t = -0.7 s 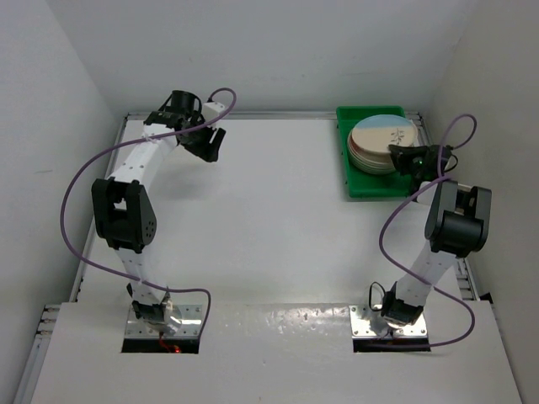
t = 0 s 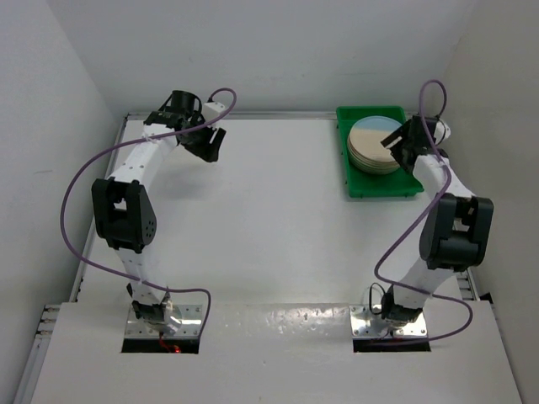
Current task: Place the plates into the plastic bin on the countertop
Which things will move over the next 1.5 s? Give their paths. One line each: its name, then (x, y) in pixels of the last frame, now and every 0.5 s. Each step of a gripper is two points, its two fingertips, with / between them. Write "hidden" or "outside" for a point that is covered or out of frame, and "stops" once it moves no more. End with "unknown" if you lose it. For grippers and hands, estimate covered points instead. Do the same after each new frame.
robot's left gripper: (203, 150)/(217, 159) (202, 167)/(217, 177) (188, 239)/(200, 253) (186, 231)/(199, 245)
robot's right gripper: (387, 144)/(402, 162) (369, 199)/(397, 213) (352, 246)/(376, 260) (348, 248)/(372, 260)

